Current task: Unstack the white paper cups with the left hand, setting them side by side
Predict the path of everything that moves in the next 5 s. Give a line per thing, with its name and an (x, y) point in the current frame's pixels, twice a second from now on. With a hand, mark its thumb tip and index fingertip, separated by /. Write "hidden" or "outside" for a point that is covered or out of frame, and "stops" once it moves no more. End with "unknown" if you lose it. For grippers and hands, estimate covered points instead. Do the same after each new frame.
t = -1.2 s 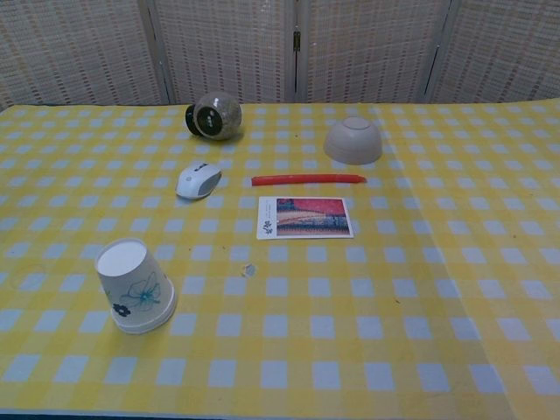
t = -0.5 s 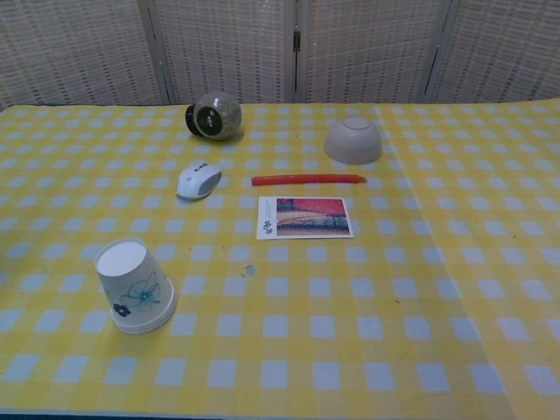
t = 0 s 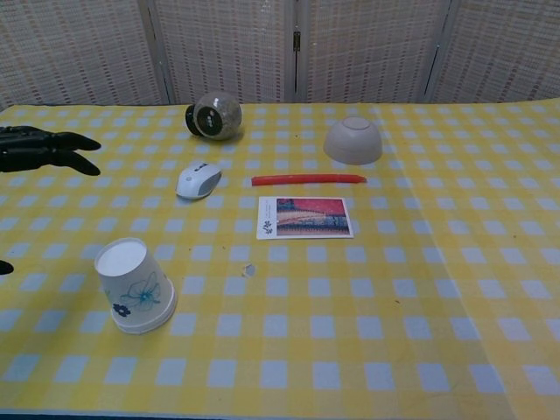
outer white floral paper cup: (135, 284) (135, 284) (135, 284) (135, 284) (135, 284) (135, 283) (125, 259) (116, 234) (116, 221) (114, 210) (114, 212)
inner white floral paper cup: (136, 289) (136, 289) (136, 289) (136, 289) (136, 289) (137, 288) (127, 265) (118, 240) (118, 227) (117, 216) (117, 218)
left robot hand: (12, 269)/(99, 173) (80, 285)/(160, 228) (96, 285)/(167, 237) (97, 280)/(162, 239) (99, 277)/(156, 242) (99, 274)/(152, 244) (87, 251)/(140, 220) (80, 226)/(130, 197) (84, 212)/(129, 185) (83, 198)/(124, 171) (85, 201)/(122, 173)

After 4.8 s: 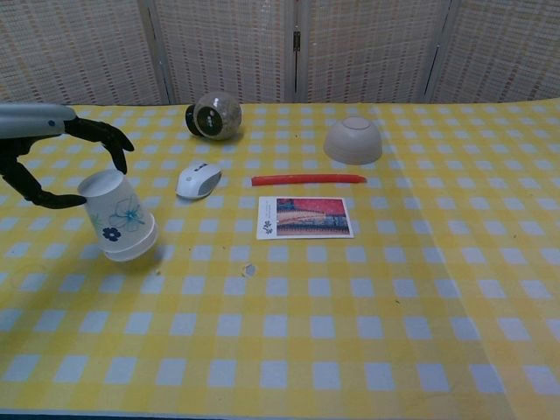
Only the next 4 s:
outer white floral paper cup: (116, 213) (111, 212) (99, 198) (70, 167) (35, 167) (37, 218) (54, 227) (59, 224) (56, 228)
inner white floral paper cup: (119, 219) (114, 218) (109, 228) stops
left robot hand: (86, 200)/(124, 173) (83, 201)/(119, 173) (71, 187)/(108, 160) (36, 153)/(74, 125) (1, 153)/(37, 127) (8, 209)/(45, 181) (29, 218)/(65, 190) (33, 211)/(73, 184) (33, 203)/(72, 162)

